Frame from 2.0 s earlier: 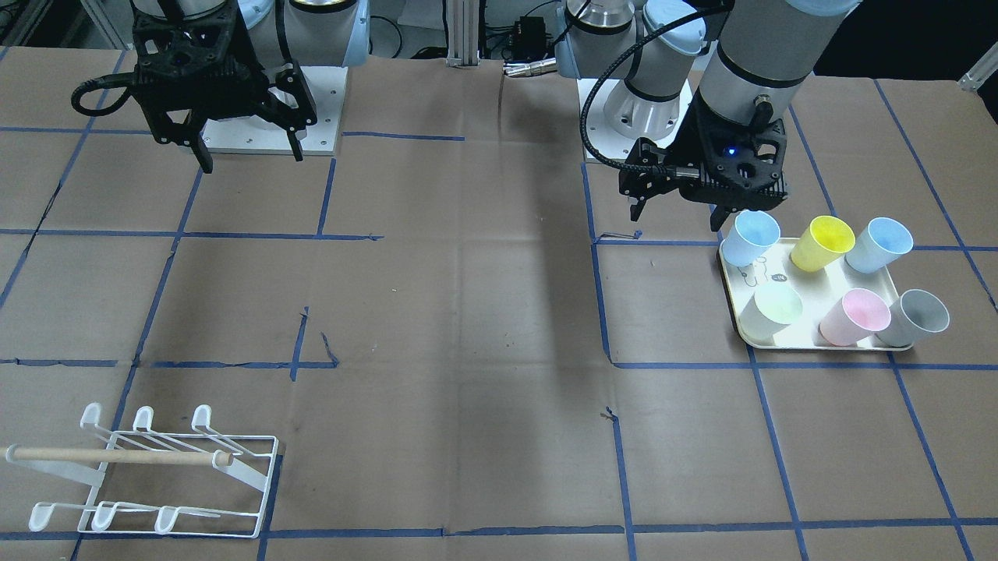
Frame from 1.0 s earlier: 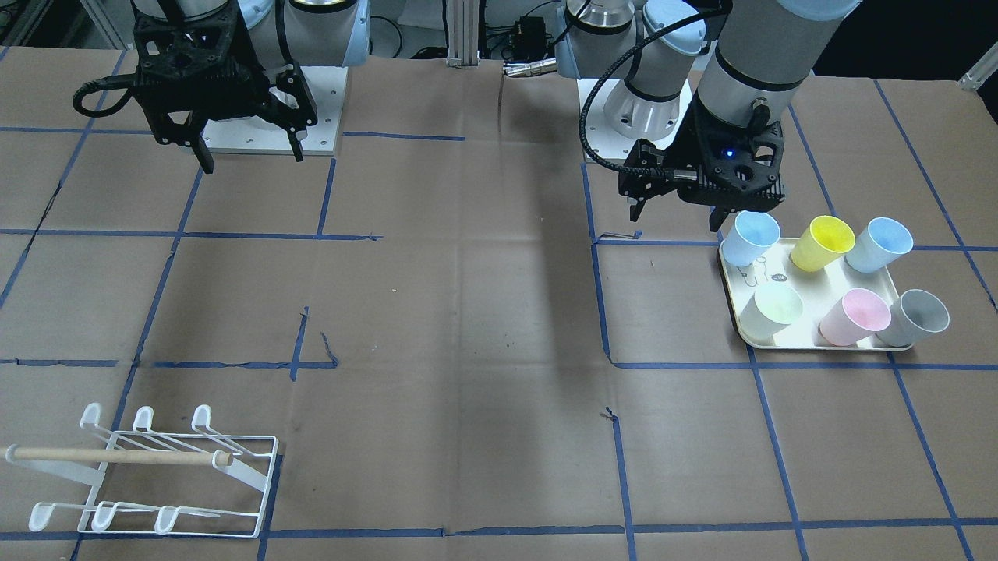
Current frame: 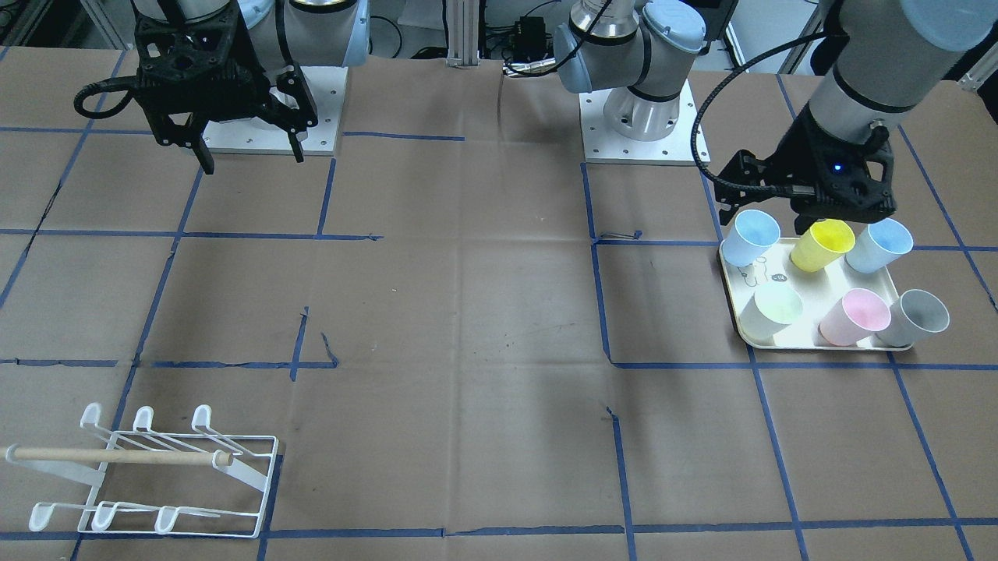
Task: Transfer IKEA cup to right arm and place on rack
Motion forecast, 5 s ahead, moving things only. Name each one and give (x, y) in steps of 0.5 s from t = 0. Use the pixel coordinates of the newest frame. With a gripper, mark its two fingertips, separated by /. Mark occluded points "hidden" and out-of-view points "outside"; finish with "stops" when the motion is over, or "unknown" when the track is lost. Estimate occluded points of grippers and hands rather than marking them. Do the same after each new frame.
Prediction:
white cup: (770, 312) (770, 312) (770, 312) (770, 312) (770, 312) (770, 312) (779, 312) (793, 312) (810, 315) (830, 322) (755, 347)
robot's left gripper: (793, 229)/(725, 221) (843, 235)/(778, 228) (821, 259)/(761, 255) (791, 277)/(736, 273) (783, 292)/(730, 289) (779, 301)/(728, 299) (765, 305)/(743, 304) (769, 303)/(768, 303) (811, 291)/(810, 291) (822, 297)/(820, 297) (777, 341)/(775, 340)

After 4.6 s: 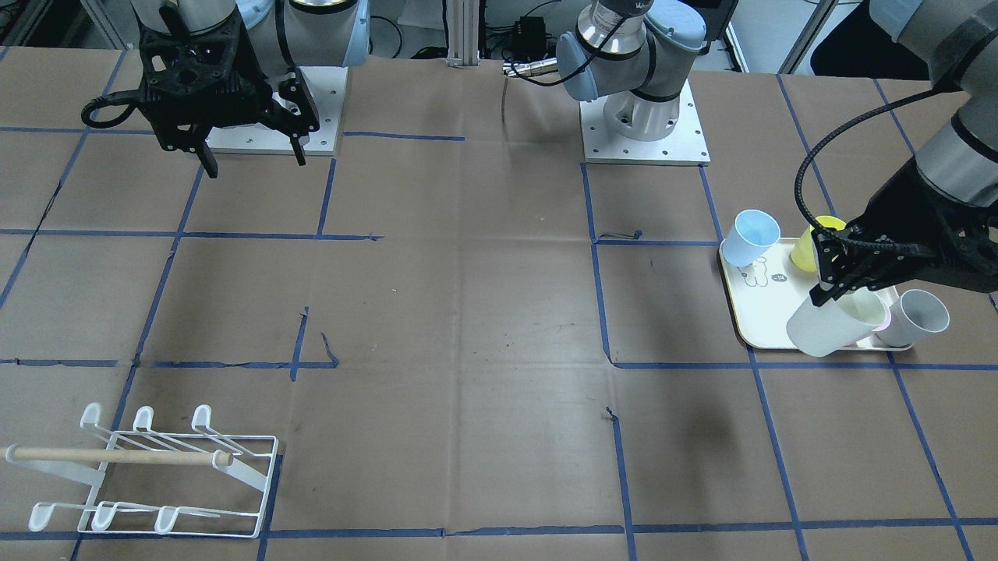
white cup: (833, 323) (745, 350) (656, 377) (572, 396) (510, 365) (465, 337) (441, 313) (435, 307) stops
robot's left gripper: (817, 302)/(815, 301) (770, 346)/(769, 345) (680, 366)/(678, 364) (557, 355)/(556, 353) (492, 325)/(491, 323) (464, 301)/(463, 300) (441, 278)/(440, 276) stops
robot's right gripper: (299, 161)/(220, 173) (304, 171)/(226, 182) (360, 235)/(297, 241) (381, 261)/(347, 258) (383, 249)/(377, 250) (390, 244)/(387, 245) (392, 266)/(388, 263) (402, 299)/(396, 291) (438, 314)/(426, 304) (443, 319)/(429, 308) (442, 326)/(429, 315)

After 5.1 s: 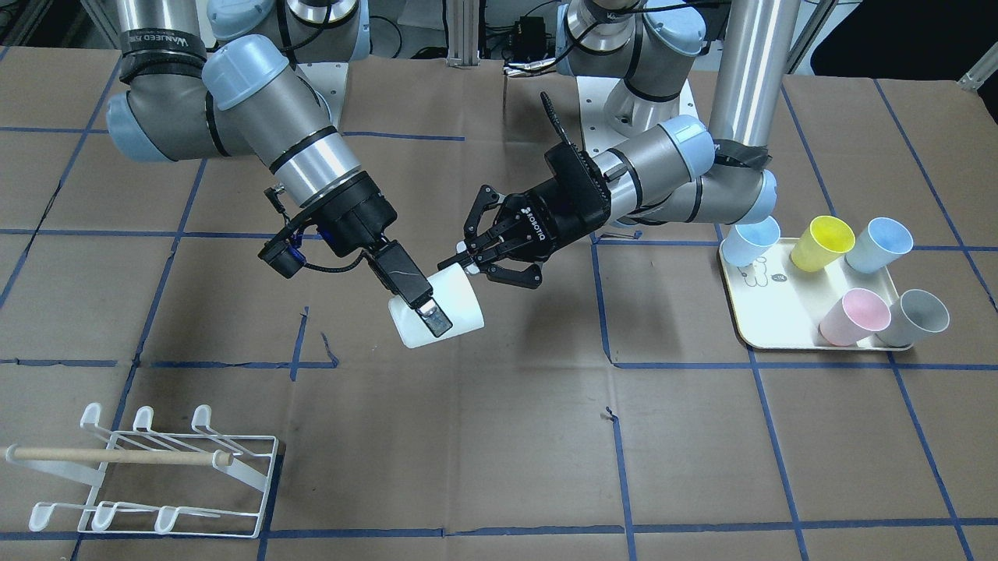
white cup: (435, 307) (436, 306) (436, 305) (435, 304) (434, 306) (368, 334) (301, 362) (206, 408) (103, 461) (92, 503) (114, 517)
robot's left gripper: (440, 274)/(439, 272) (440, 274)/(439, 272) (445, 284)/(440, 274) (466, 303)/(440, 260) (512, 301)/(468, 237) (588, 303)/(537, 239) (655, 383)/(590, 335) (676, 408)/(606, 399) (688, 320)/(619, 319) (700, 251)/(629, 250) (727, 242)/(654, 242)
robot's right gripper: (443, 326)/(429, 316) (446, 329)/(435, 320) (446, 327)/(436, 319) (445, 326)/(434, 319) (443, 328)/(433, 320) (399, 350)/(391, 343) (324, 377)/(298, 381) (221, 417)/(166, 426) (134, 478)/(60, 482) (112, 523)/(36, 526) (155, 539)/(84, 544)

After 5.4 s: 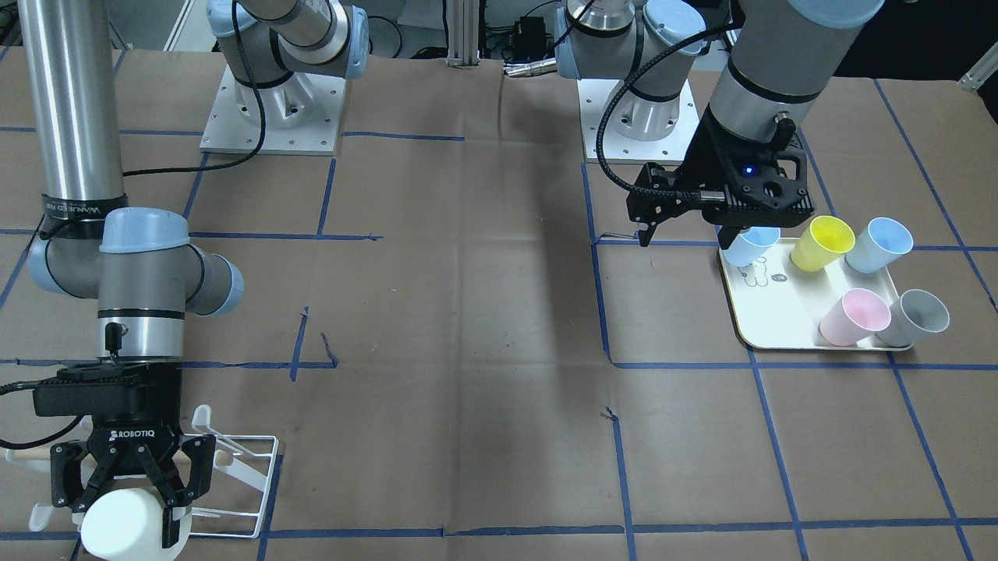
white cup: (136, 525) (150, 524) (167, 521) (184, 518) stops
robot's left gripper: (718, 244)/(646, 242) (719, 244)/(646, 243) (723, 241)/(649, 241) (724, 236)/(650, 236) (721, 231)/(648, 230) (721, 225)/(648, 224) (720, 225)/(647, 224) (720, 225)/(647, 224) (731, 221)/(660, 222) (800, 208)/(739, 208) (800, 201)/(746, 202)
robot's right gripper: (164, 544)/(95, 549) (173, 544)/(106, 550) (189, 534)/(98, 541) (180, 526)/(83, 535) (204, 471)/(96, 487) (303, 389)/(212, 420) (346, 317)/(298, 354) (377, 290)/(349, 321) (417, 277)/(396, 302) (424, 278)/(404, 299) (424, 278)/(404, 299)

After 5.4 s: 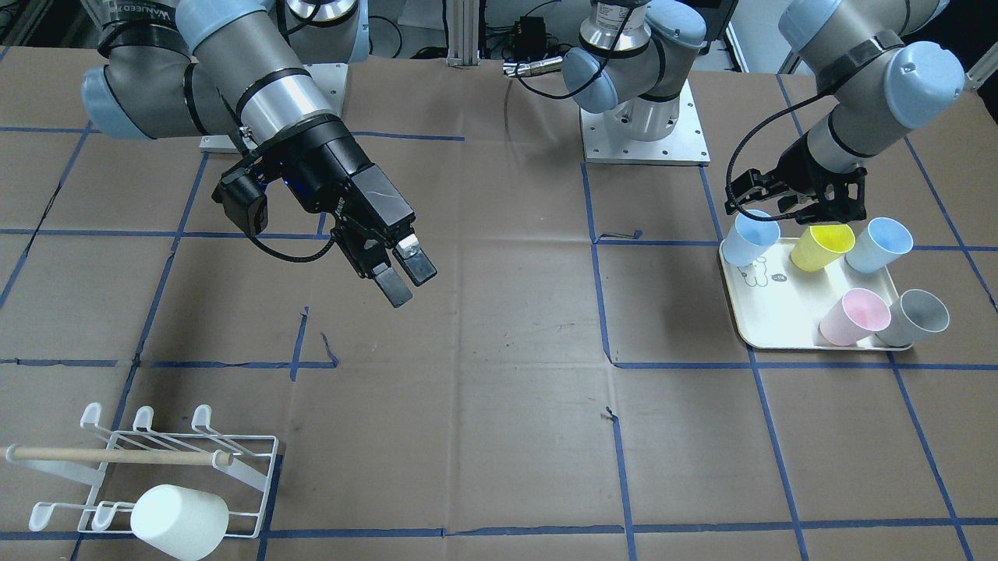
light blue cup: (750, 237) (750, 237) (750, 237) (771, 241) (800, 248) (796, 285) (792, 322) (788, 359) (704, 332) (609, 297) (553, 289)
robot's left gripper: (776, 208)/(728, 210) (756, 220)/(710, 222) (756, 223)/(713, 226) (744, 224)/(735, 225) (779, 233)/(777, 233) (847, 240)/(845, 239) (844, 287)/(842, 287) (776, 325)/(773, 324) (680, 311)/(678, 309) (592, 264)/(591, 262) (545, 257)/(544, 255)
robot's right gripper: (424, 278)/(404, 299) (427, 279)/(407, 300) (425, 282)/(406, 302) (423, 281)/(404, 301) (424, 284)/(405, 303) (425, 284)/(405, 304) (424, 280)/(405, 301) (422, 278)/(407, 298) (415, 264)/(414, 283) (411, 242)/(417, 266) (413, 243)/(418, 266)

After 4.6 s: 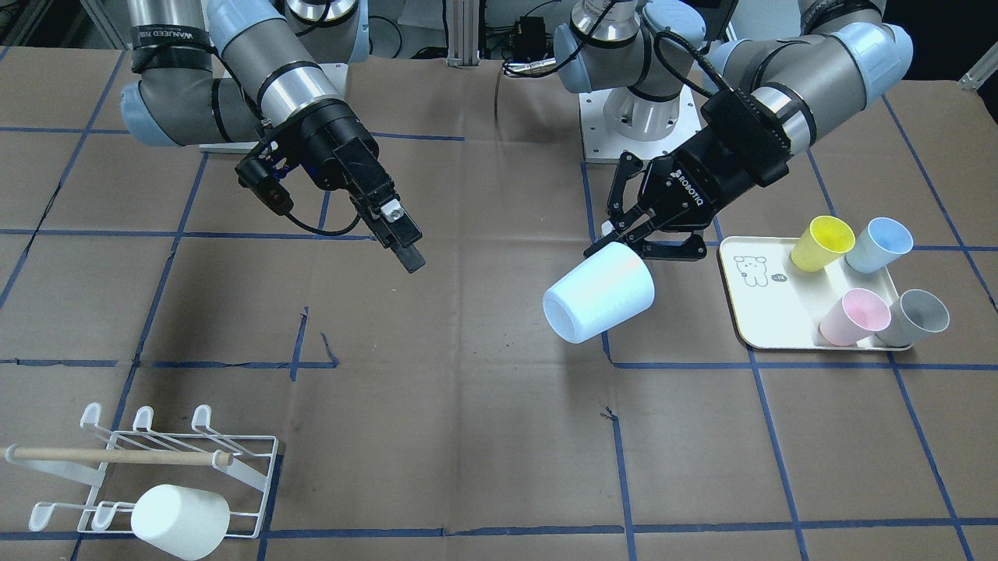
light blue cup: (599, 293) (547, 289) (521, 286) (499, 283) stops
robot's left gripper: (587, 262)/(586, 260) (539, 257)/(538, 255) (505, 261)/(504, 259) (490, 255)/(489, 253) (489, 253)/(488, 251) (489, 252)/(488, 250) (489, 252)/(488, 250) (489, 251)/(488, 249) (489, 250)/(488, 248) (489, 249)/(488, 247) (496, 258)/(493, 254)
robot's right gripper: (411, 241)/(417, 265) (413, 243)/(418, 266) (426, 239)/(429, 262) (445, 253)/(444, 272) (435, 265)/(436, 283) (458, 272)/(455, 289) (470, 277)/(466, 294) (476, 282)/(470, 297) (485, 282)/(478, 297) (491, 289)/(485, 300) (494, 288)/(487, 299)

